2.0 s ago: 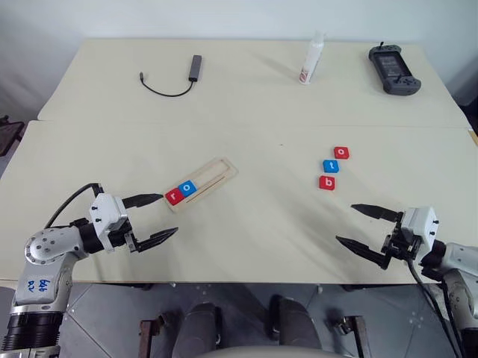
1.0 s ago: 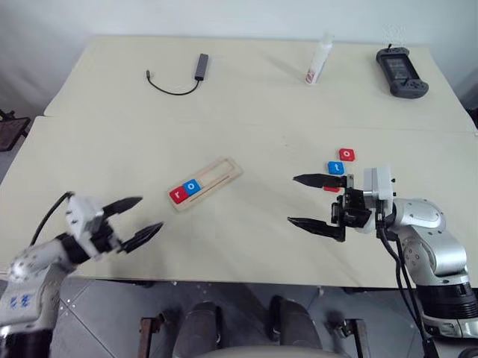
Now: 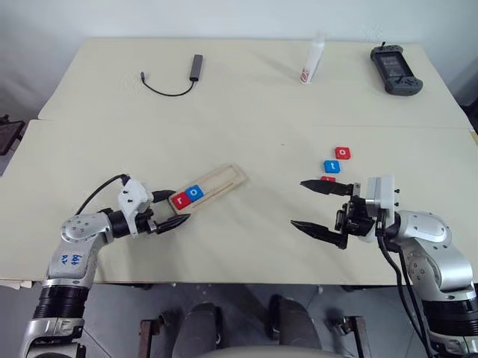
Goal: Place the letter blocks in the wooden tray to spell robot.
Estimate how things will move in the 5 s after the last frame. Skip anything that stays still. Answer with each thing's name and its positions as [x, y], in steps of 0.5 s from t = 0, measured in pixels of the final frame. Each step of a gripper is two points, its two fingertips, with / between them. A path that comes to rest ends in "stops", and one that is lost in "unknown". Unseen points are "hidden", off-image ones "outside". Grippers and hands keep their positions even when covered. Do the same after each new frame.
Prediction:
wooden tray: [207, 189] [270, 216] [279, 213] [277, 213] [275, 213] [277, 214] [276, 213] stops
red letter r block: [181, 201] [238, 214] [248, 210] [246, 210] [245, 210] [246, 211] [244, 210] stops
blue letter o block: [194, 193] [254, 214] [263, 210] [261, 210] [260, 210] [262, 211] [260, 210] stops
red letter b block: [328, 183] [330, 184] [329, 183] [326, 183] [326, 183] [328, 183] [327, 182] [329, 182] [354, 196] [348, 214] [347, 214]
left gripper: [176, 192]/[191, 214] [239, 201]/[240, 231] [245, 195]/[247, 227] [211, 190]/[218, 223] [194, 185]/[205, 220] [202, 190]/[214, 224] [203, 190]/[216, 224] [211, 191]/[222, 227] [226, 197]/[234, 234] [235, 199]/[239, 237] [230, 203]/[234, 241]
right gripper: [300, 183]/[291, 221] [347, 202]/[330, 237] [370, 216]/[348, 247] [386, 201]/[358, 226] [382, 171]/[356, 189] [350, 160]/[335, 165] [345, 165]/[328, 173] [338, 176]/[326, 182] [357, 197]/[347, 201] [351, 213]/[340, 222] [358, 201]/[344, 233]

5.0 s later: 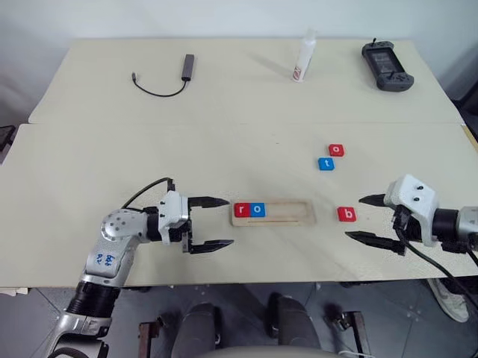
red letter b block: [347, 214] [348, 215] [332, 204] [289, 207] [279, 208] [279, 208] [272, 210] [270, 211] [265, 210] stops
left gripper: [230, 203]/[234, 241] [224, 205]/[230, 244] [223, 202]/[230, 242] [218, 202]/[228, 240] [217, 202]/[227, 239] [217, 201]/[227, 238] [216, 200]/[227, 237] [217, 194]/[228, 231] [213, 188]/[225, 222] [215, 187]/[228, 222] [216, 191]/[229, 225]
right gripper: [358, 201]/[344, 233] [350, 206]/[348, 223] [336, 197]/[335, 213] [291, 199]/[292, 215] [282, 199]/[283, 215] [287, 204]/[287, 207] [307, 195]/[305, 205] [350, 181]/[334, 199] [382, 191]/[354, 207] [348, 151]/[336, 153] [338, 142]/[327, 144]

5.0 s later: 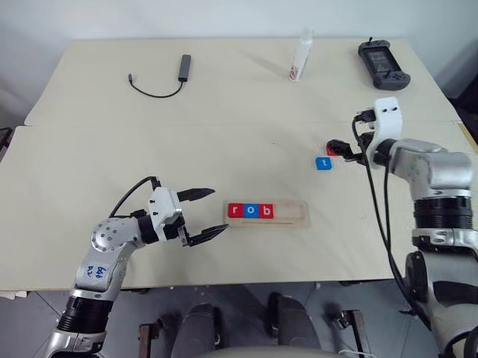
red letter o block: [333, 150] [332, 148] [350, 146] [343, 207] [343, 208] [333, 203] [324, 198] [291, 216] [286, 216] stops
left gripper: [216, 191]/[229, 225] [215, 190]/[229, 225] [226, 189]/[238, 225] [232, 193]/[240, 229] [228, 192]/[238, 227] [228, 194]/[237, 231] [228, 195]/[237, 234] [224, 197]/[235, 234] stops
right gripper: [338, 142]/[327, 144] [335, 145]/[326, 148] [352, 145]/[342, 149] [344, 207]/[335, 209] [364, 187]/[345, 216] [342, 189]/[332, 211] [320, 190]/[319, 207] [287, 207]/[286, 225] [297, 199]/[295, 223] [293, 210]/[293, 222] [291, 211]/[291, 216]

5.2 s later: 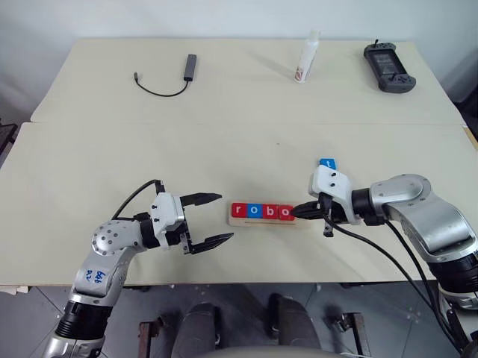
blue letter t block: [327, 164] [328, 165] [328, 165] [327, 164] [330, 165] [330, 166] [327, 165] [325, 164] [324, 163] [330, 183] [339, 207]
left gripper: [223, 195]/[234, 233] [223, 195]/[234, 233] [223, 194]/[235, 232] [224, 193]/[235, 231] [223, 193]/[235, 231] [221, 192]/[232, 228] [218, 189]/[229, 225] [219, 188]/[230, 224] [222, 187]/[234, 224] [231, 188]/[242, 226] [235, 190]/[245, 227]
right gripper: [291, 211]/[291, 213] [284, 217]/[284, 219] [290, 215]/[290, 218] [291, 213]/[291, 215] [299, 210]/[299, 213] [361, 193]/[342, 212] [372, 176]/[346, 194] [356, 167]/[335, 180] [331, 164]/[320, 170] [332, 183]/[323, 187] [346, 198]/[330, 208]

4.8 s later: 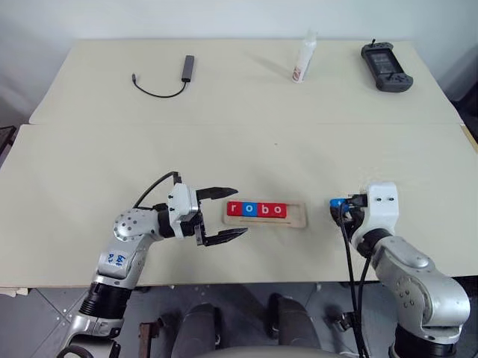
red letter r block: [235, 209] [235, 209] [235, 209] [234, 208] [235, 208] [237, 215] [236, 216] [235, 217] [233, 223] stops
blue letter o block: [249, 209] [251, 210] [251, 210] [249, 209] [251, 209] [252, 213] [252, 213] [250, 213] [248, 217] stops
blue letter t block: [338, 205] [339, 209] [339, 209] [332, 207] [300, 207] [296, 204] [295, 204] [294, 203] [289, 201] stops
left gripper: [238, 191]/[248, 229] [231, 189]/[240, 225] [223, 189]/[234, 226] [222, 188]/[233, 225] [220, 191]/[232, 227] [220, 193]/[232, 230] [219, 193]/[231, 229] [219, 192]/[231, 228] stops
right gripper: [340, 204]/[330, 209] [356, 188]/[329, 206] [338, 189]/[334, 219] [331, 199]/[329, 216] [299, 198]/[297, 215] [296, 197]/[295, 225] [316, 187]/[312, 210] [302, 207]/[301, 210] [300, 200]/[300, 202] [297, 211]/[297, 214] [296, 204]/[296, 207]

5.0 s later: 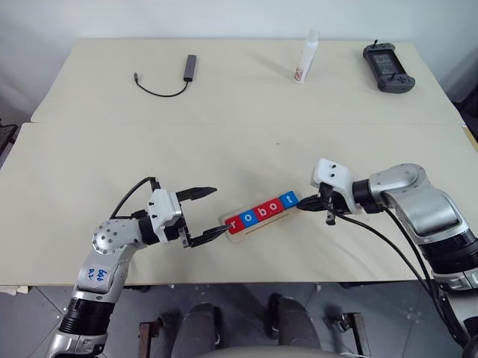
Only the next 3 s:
red letter r block: [234, 225] [236, 226] [236, 227] [229, 223] [229, 223] [226, 220] [226, 216]
red letter o block: [275, 206] [276, 207] [276, 207] [272, 209] [271, 209] [271, 213] [272, 217]
blue letter t block: [288, 199] [290, 198] [290, 198] [285, 204] [285, 204] [286, 211] [287, 217]
right gripper: [296, 204]/[296, 207] [298, 197]/[298, 199] [298, 190]/[298, 193] [293, 201]/[293, 204] [285, 185]/[285, 187] [286, 195]/[286, 198] [291, 203]/[291, 206]

